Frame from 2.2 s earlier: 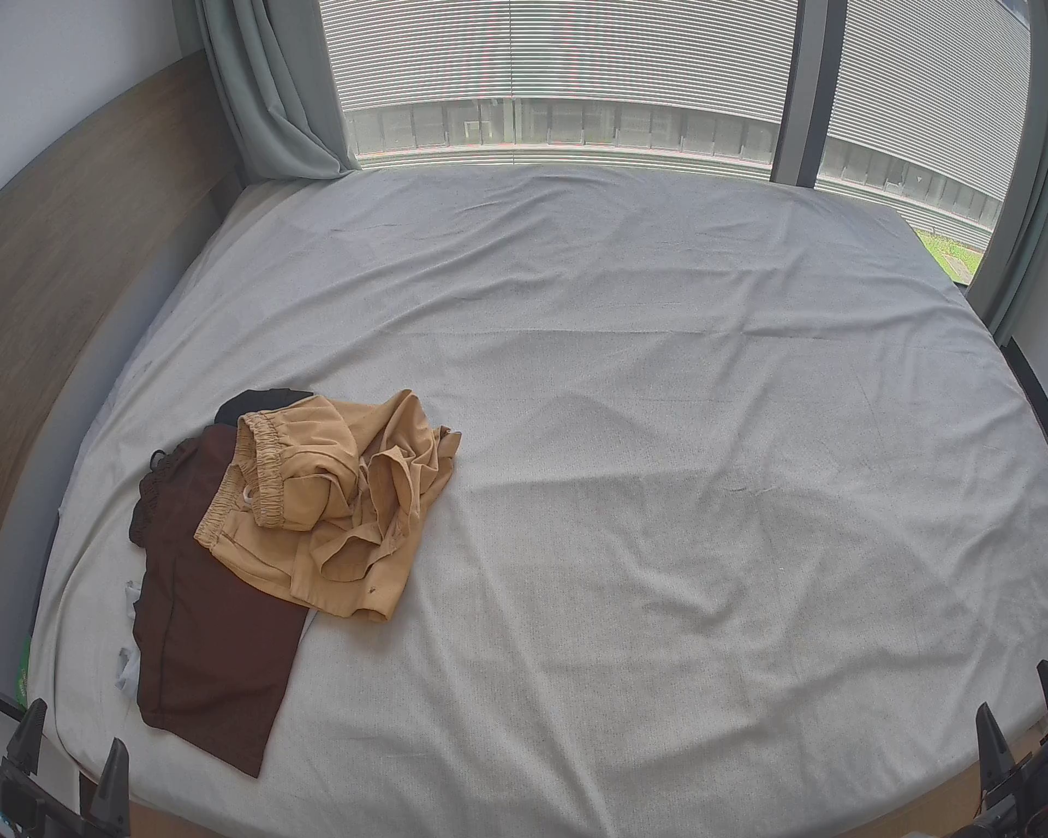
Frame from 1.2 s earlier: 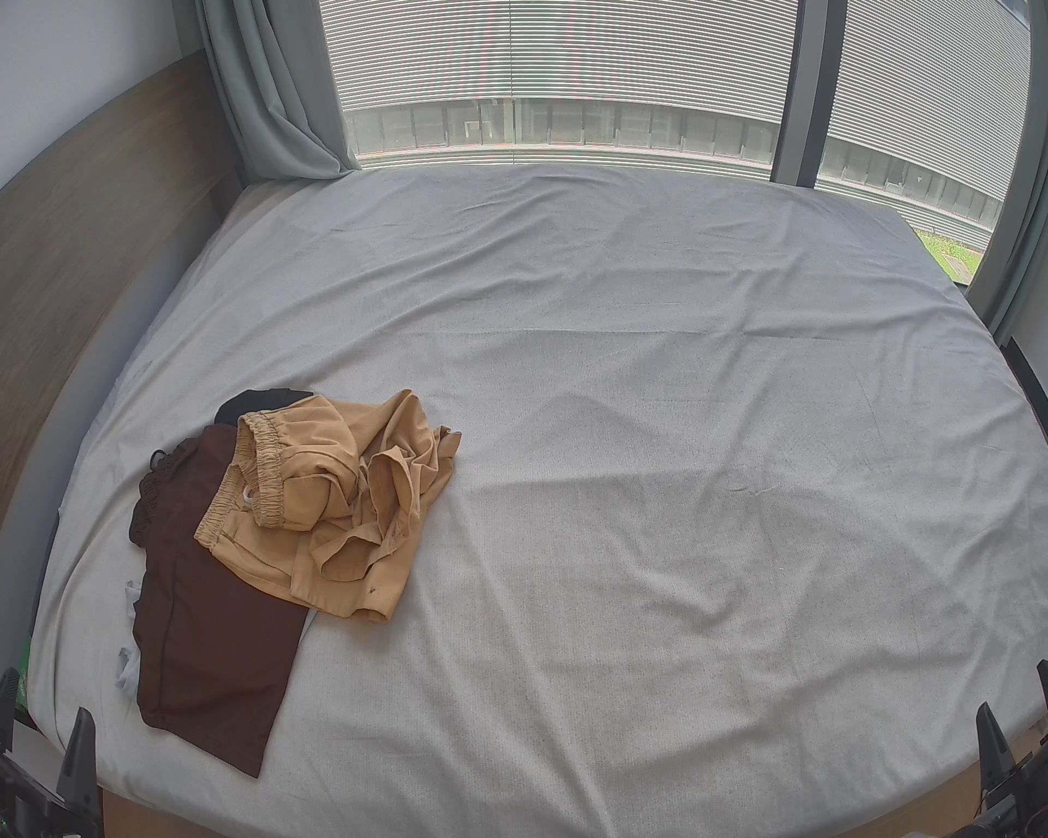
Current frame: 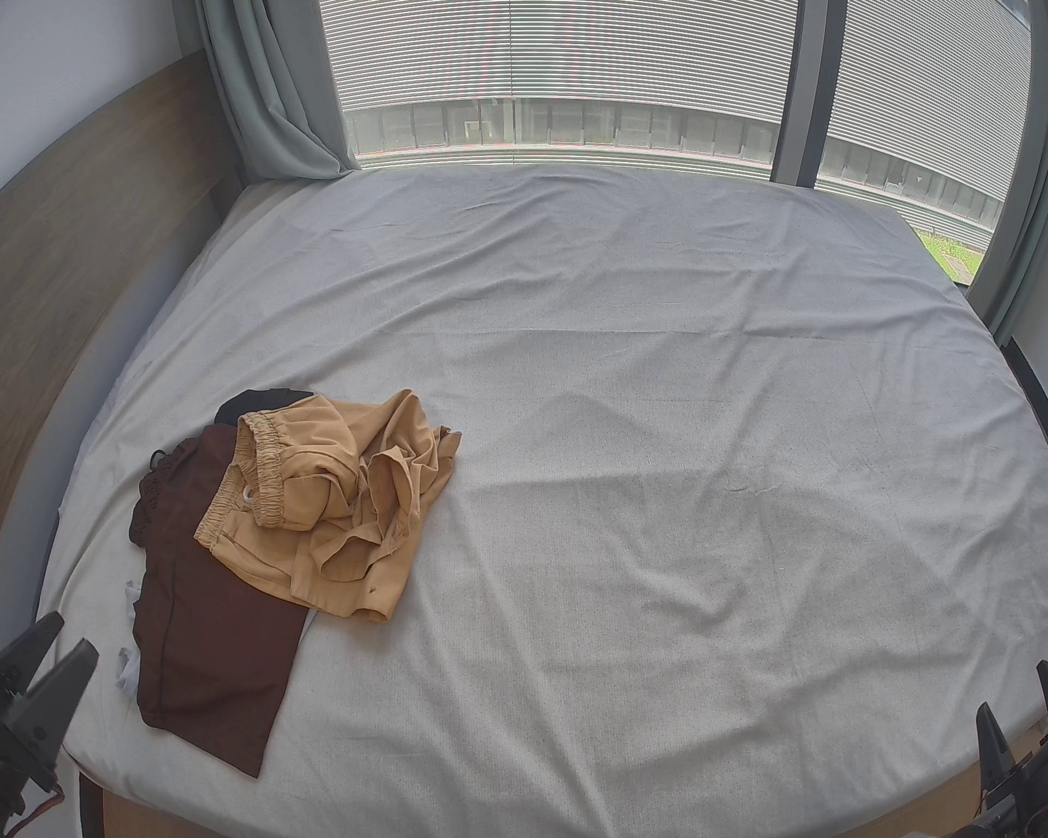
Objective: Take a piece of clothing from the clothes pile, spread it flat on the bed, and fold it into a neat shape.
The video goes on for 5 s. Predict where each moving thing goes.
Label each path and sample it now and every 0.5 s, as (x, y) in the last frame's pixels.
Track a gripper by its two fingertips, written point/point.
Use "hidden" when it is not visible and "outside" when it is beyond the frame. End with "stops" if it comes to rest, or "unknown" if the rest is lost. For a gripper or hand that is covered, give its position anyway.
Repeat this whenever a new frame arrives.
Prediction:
robot's left gripper: (60, 617)/(90, 647) (79, 572)/(107, 583) (116, 519)/(155, 510) (157, 488)/(200, 466) (174, 460)/(215, 434) (185, 451)/(223, 426) (203, 452)/(238, 428) (222, 462)/(258, 438) (238, 468)/(276, 449) (250, 477)/(288, 462) (278, 481)/(317, 468)

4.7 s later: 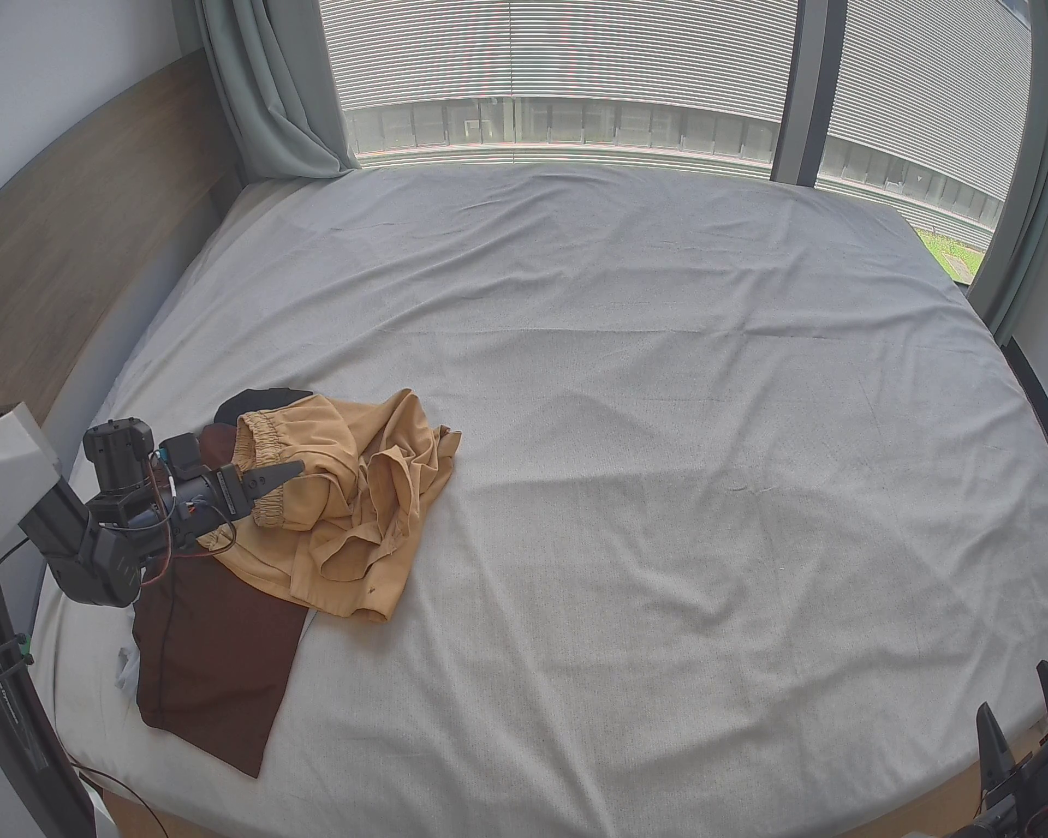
tan drawstring shorts: (332, 499) (332, 499) (332, 499) (334, 500) (336, 500) (337, 501) (339, 498) (339, 496) (342, 493) (365, 489) (388, 485)
robot's left gripper: (263, 482)/(302, 468) (280, 478)/(319, 466) (291, 474)/(328, 459) (305, 477)/(311, 475) (299, 466)/(301, 465) (278, 461)/(280, 460) (257, 437)/(258, 436) (255, 409)/(256, 407) (273, 383)/(274, 380) (310, 378)/(312, 375) (352, 362)/(354, 358)

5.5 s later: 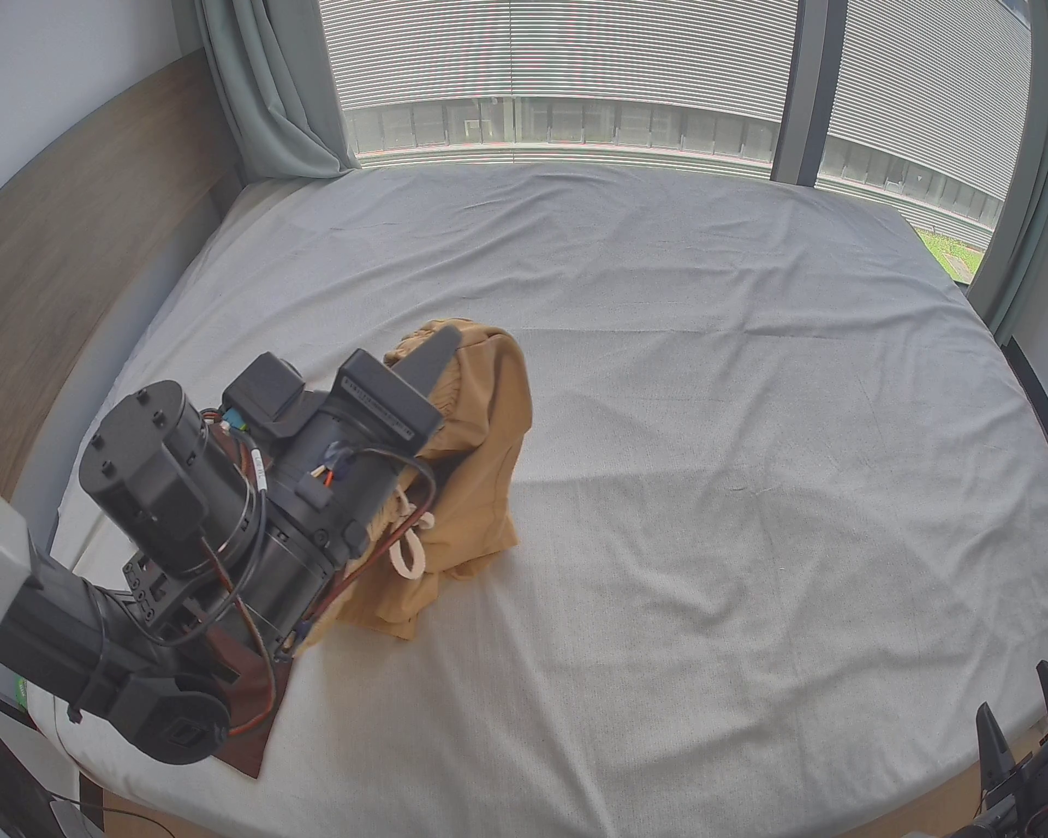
tan drawstring shorts: (411, 481) (507, 516) (576, 546) (627, 570) (677, 585) (657, 588) (638, 590) (620, 593) (603, 595) (589, 599) (581, 601)
robot's left gripper: (451, 342)/(454, 337) (574, 339)/(578, 334) (672, 401)/(676, 397) (776, 432)/(781, 427) (899, 245)/(903, 237) (730, 342)/(734, 335) (599, 467)/(602, 464) (532, 510)/(535, 508) (430, 521)/(433, 519) (378, 518)/(381, 517) (378, 528)/(381, 526)

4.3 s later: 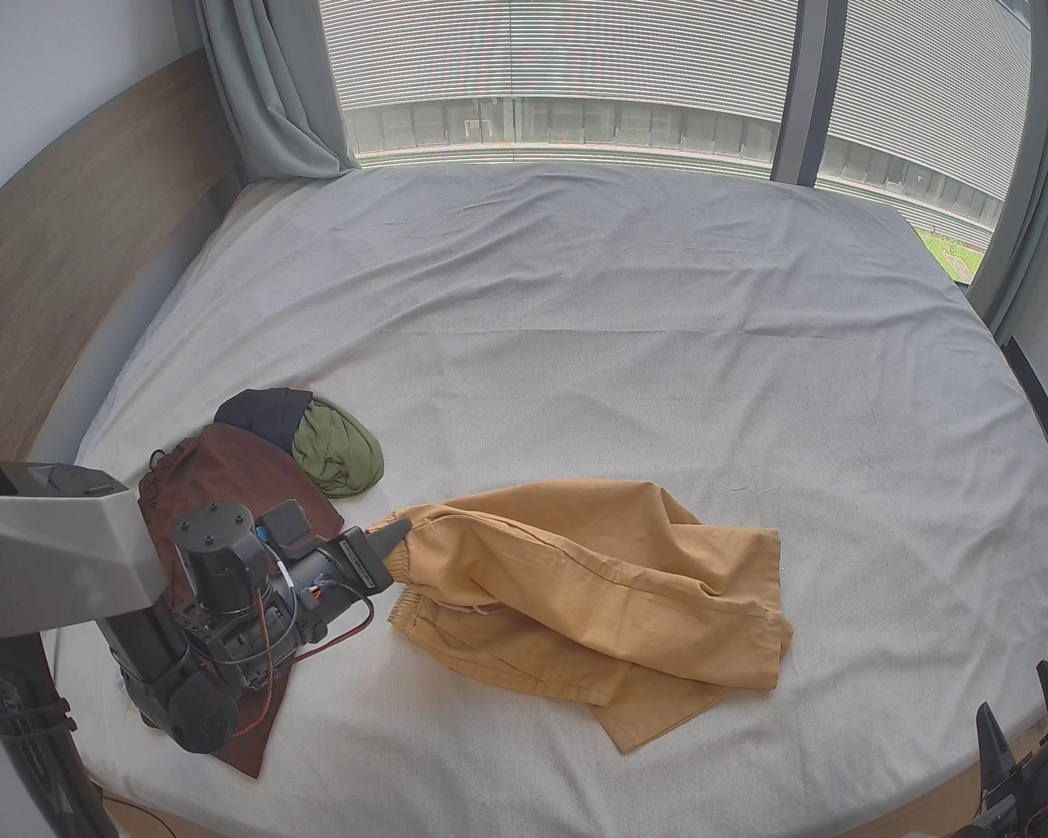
tan drawstring shorts: (593, 597) (585, 600) (578, 602) (578, 601) (576, 600) stops
robot's left gripper: (404, 526)/(407, 525) (375, 523)/(379, 522) (377, 528)/(380, 527) (375, 523)/(379, 522) (376, 517)/(380, 516) (374, 509)/(378, 507) (374, 508)/(377, 506) (366, 494)/(369, 493) stops
robot's right gripper: (984, 704)/(1040, 663) (984, 704)/(1040, 663) (985, 703)/(1041, 663) (1033, 639)/outside (987, 602)/(1034, 564) (934, 576)/(983, 541) (888, 564)/(931, 530) (838, 561)/(877, 542) (793, 587)/(834, 576) (764, 603)/(806, 597) (742, 613)/(784, 608)

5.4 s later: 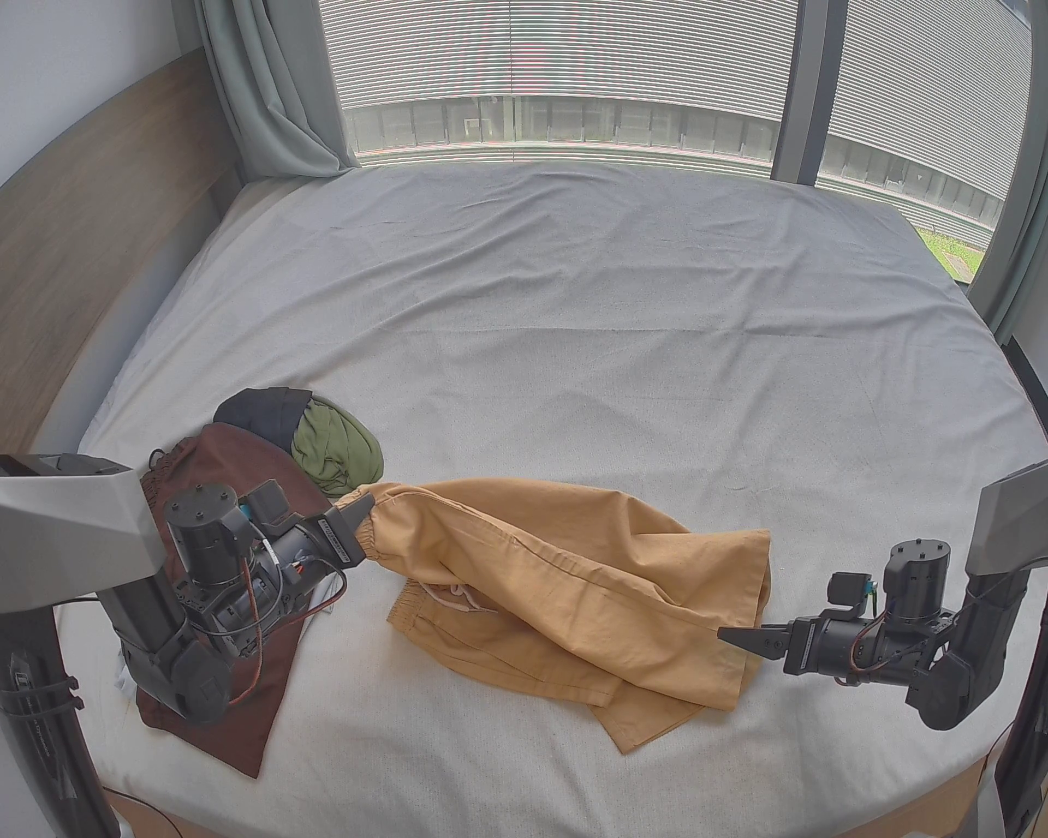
tan drawstring shorts: (571, 594) (571, 595) (571, 596) (571, 596) (571, 596) (569, 592) (567, 589) (564, 583) (555, 572) (541, 564) (531, 561)
robot's left gripper: (368, 502)/(371, 501) (368, 502)/(371, 501) (368, 502)/(372, 501) (369, 503)/(373, 502) (369, 502)/(373, 501) (369, 502)/(373, 501) (369, 495)/(372, 494) (369, 472)/(373, 471) (351, 450)/(354, 449) (329, 442)/(332, 441) (306, 444)/(308, 444)
robot's right gripper: (721, 628)/(763, 625) (703, 637)/(744, 637) (695, 634)/(736, 632) (683, 622)/(723, 623) (665, 621)/(704, 627) (686, 620)/(689, 620) (690, 614)/(692, 614) (698, 570)/(699, 570) (713, 526)/(714, 526) (722, 502)/(723, 502) (719, 493)/(720, 493)

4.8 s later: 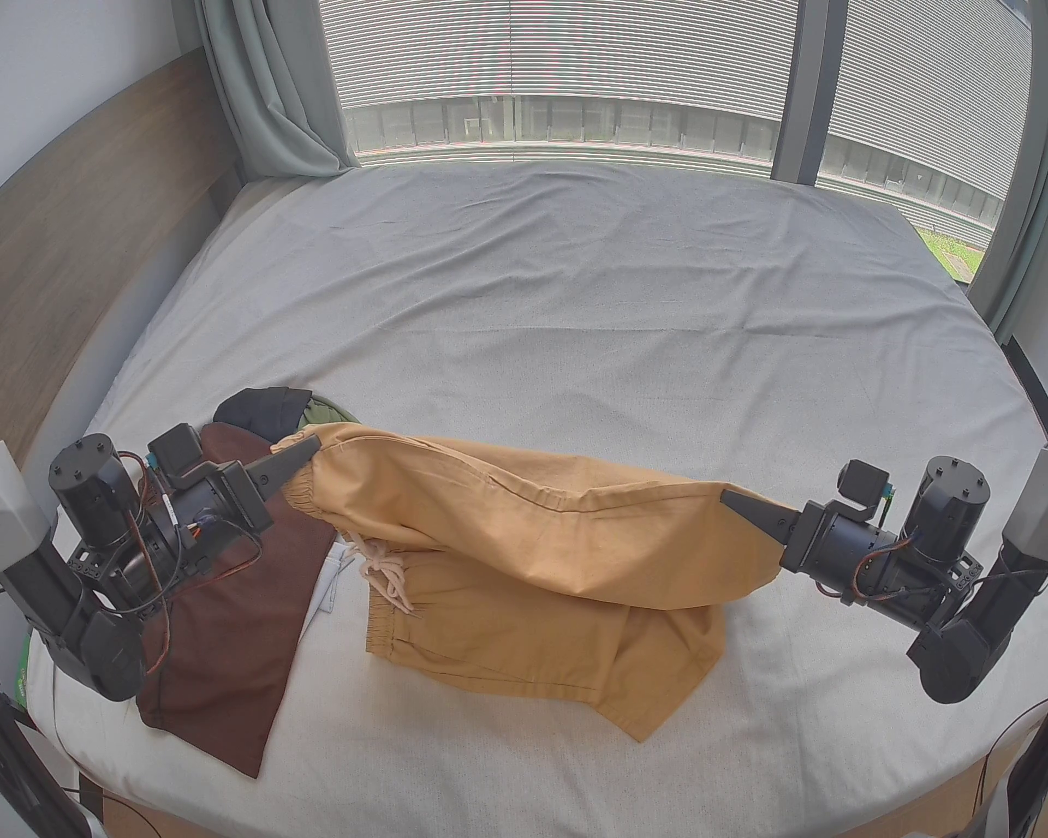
tan drawstring shorts: (532, 561) (530, 559) (531, 554) (536, 546) (539, 541) (540, 539) stops
robot's left gripper: (313, 445)/(315, 444) (301, 451)/(303, 451) (301, 448)/(303, 448) (303, 445)/(305, 445) (299, 440)/(302, 439) (296, 436)/(298, 436) (295, 435)/(298, 435) (296, 436)/(298, 436) (295, 435)/(297, 435) (294, 436)/(297, 435) (298, 414)/(300, 414)
robot's right gripper: (724, 493)/(726, 493) (719, 481)/(720, 481) (737, 446)/(738, 446) (756, 432)/(757, 433) (769, 424)/(770, 425) (780, 422)/(782, 423) (784, 420)/(785, 421) (788, 418)/(789, 419) (790, 415)/(791, 416) (788, 415)/(789, 416) (782, 406)/(783, 407)

